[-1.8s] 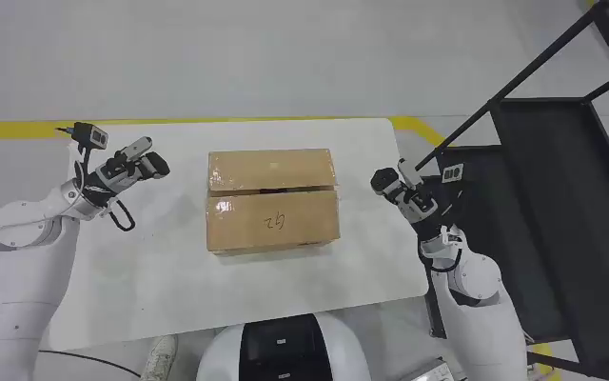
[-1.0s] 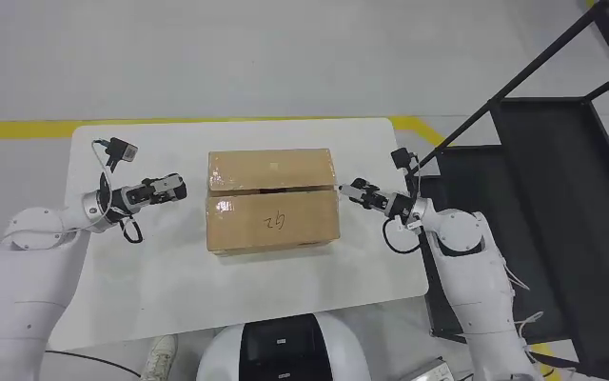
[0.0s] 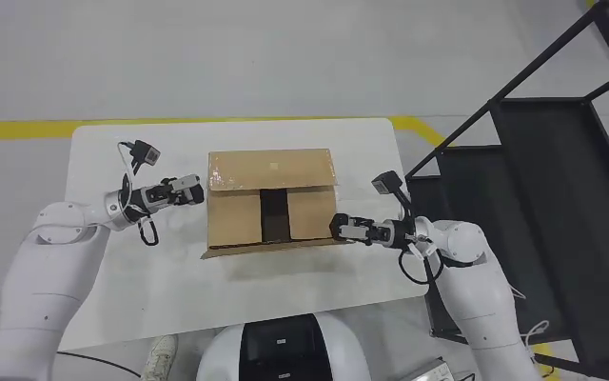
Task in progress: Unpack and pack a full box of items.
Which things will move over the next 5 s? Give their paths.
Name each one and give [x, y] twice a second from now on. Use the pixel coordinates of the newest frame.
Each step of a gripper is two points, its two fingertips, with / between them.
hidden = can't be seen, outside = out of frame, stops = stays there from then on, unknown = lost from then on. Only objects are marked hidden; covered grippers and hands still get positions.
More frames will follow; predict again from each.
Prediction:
robot's left gripper: [206, 188]/[195, 178] [219, 178]/[202, 166] [224, 149]/[198, 132] [217, 118]/[210, 93] [220, 141]/[234, 119] [197, 107]/[183, 82] [182, 149]/[151, 132] [182, 151]/[151, 134] [178, 148]/[146, 130] [170, 148]/[131, 133] [134, 146]/[80, 140]
robot's right gripper: [343, 232]/[330, 226] [340, 261]/[332, 249] [326, 292]/[328, 275] [316, 308]/[325, 288] [309, 309]/[325, 287] [306, 264]/[310, 258] [246, 229]/[276, 228] [243, 221]/[275, 219] [233, 224]/[267, 225] [182, 234]/[216, 222] [138, 243]/[189, 225]

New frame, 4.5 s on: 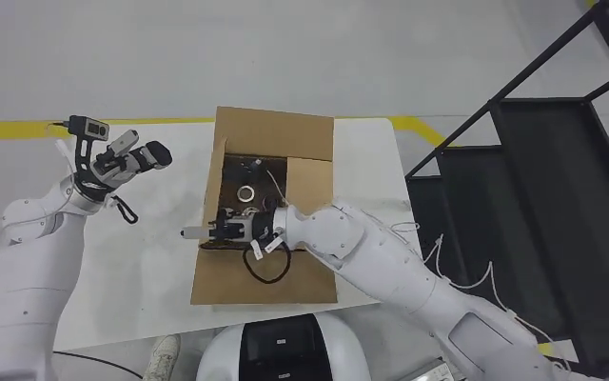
robot's left gripper: [170, 148]/[131, 133] [134, 146]/[80, 140] [142, 148]/[88, 140] [209, 162]/[181, 149] [259, 180]/[265, 166] [284, 188]/[302, 181] [304, 181]/[314, 171] [331, 182]/[337, 173] [334, 173]/[338, 160] [268, 144]/[260, 127] [208, 140]/[180, 123]
robot's right gripper: [182, 234]/[216, 222] [138, 243]/[189, 225] [142, 227]/[191, 217] [235, 197]/[265, 203] [324, 189]/[336, 204] [335, 194]/[344, 209] [333, 204]/[341, 214] [314, 261]/[316, 249] [328, 231]/[339, 234] [328, 217]/[348, 234] [317, 209]/[342, 217]

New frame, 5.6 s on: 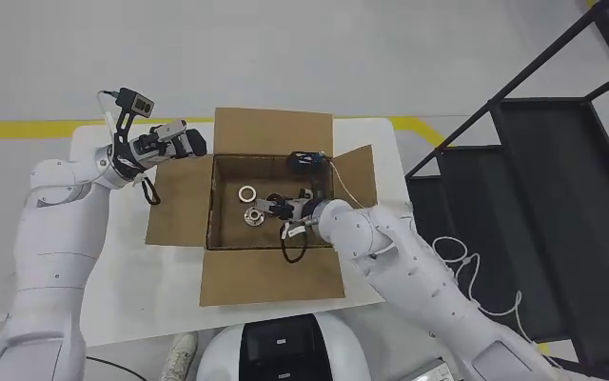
hollow metal cylinder: [274, 202] [274, 202] hidden hidden hidden hidden [327, 163] [381, 158] [402, 191] [393, 227] [391, 226]
robot's right gripper: [254, 204]/[302, 199] [245, 204]/[295, 199] [248, 198]/[297, 199] [266, 198]/[285, 199] [263, 194]/[283, 196] [269, 184]/[291, 184] [321, 156]/[344, 159] [388, 139]/[408, 149] [405, 178]/[421, 190] [391, 215]/[406, 228] [389, 213]/[404, 224]

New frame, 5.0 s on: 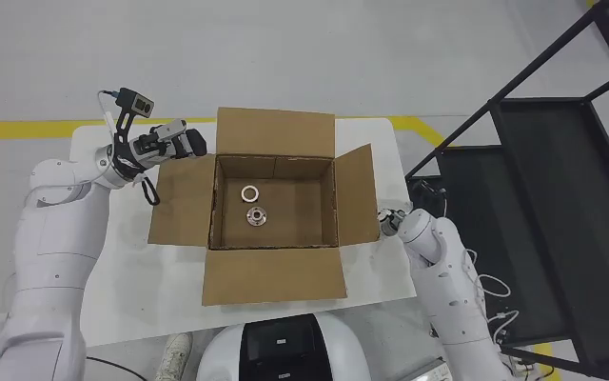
robot's right gripper: [389, 213]/[404, 224] [393, 212]/[407, 225] [388, 201]/[420, 232] [406, 157]/[437, 195] [296, 147]/[351, 155] [262, 188]/[314, 190] [262, 189]/[313, 191] [252, 220]/[303, 207] [252, 226]/[302, 213] stops

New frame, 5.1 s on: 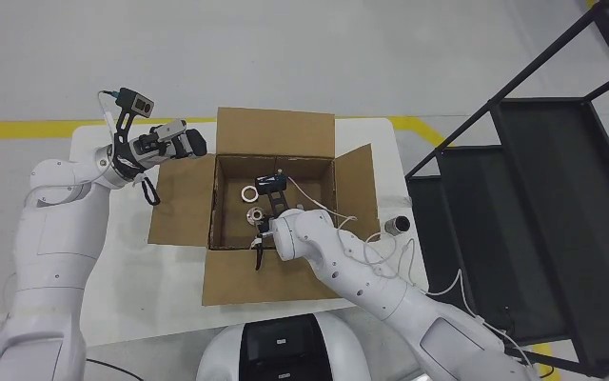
silver metal flange: [256, 216] [256, 216] [256, 216] [256, 216] [256, 216] hidden hidden hidden [315, 204] [347, 206] [387, 209]
robot's right gripper: [252, 226]/[302, 213] [251, 226]/[302, 213] [243, 222]/[292, 207] [237, 223]/[280, 198] [241, 223]/[270, 206] [251, 217]/[258, 213] [259, 205]/[266, 201] [298, 203]/[306, 199] [310, 204]/[319, 200] [313, 197]/[322, 193] [395, 182]/[404, 182]

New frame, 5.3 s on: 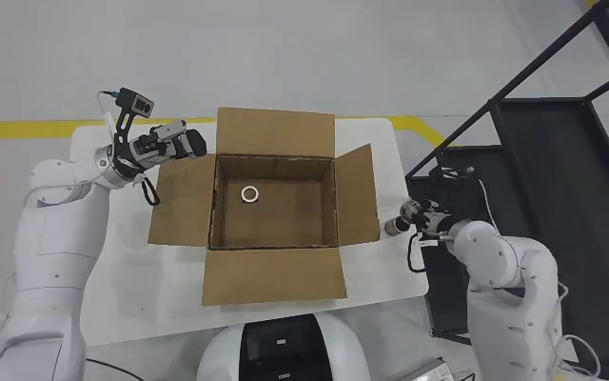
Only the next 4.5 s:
silver metal flange: [411, 211] [403, 236] [395, 255] [394, 252] [394, 252] [394, 252] hidden hidden hidden hidden
robot's right gripper: [407, 208]/[415, 209] [390, 250]/[398, 250] [392, 252]/[399, 253] [387, 245]/[405, 250] [399, 224]/[438, 244] [385, 183]/[415, 199] [321, 205]/[355, 197] [264, 229]/[302, 201] [252, 220]/[291, 193] [250, 216]/[290, 188]

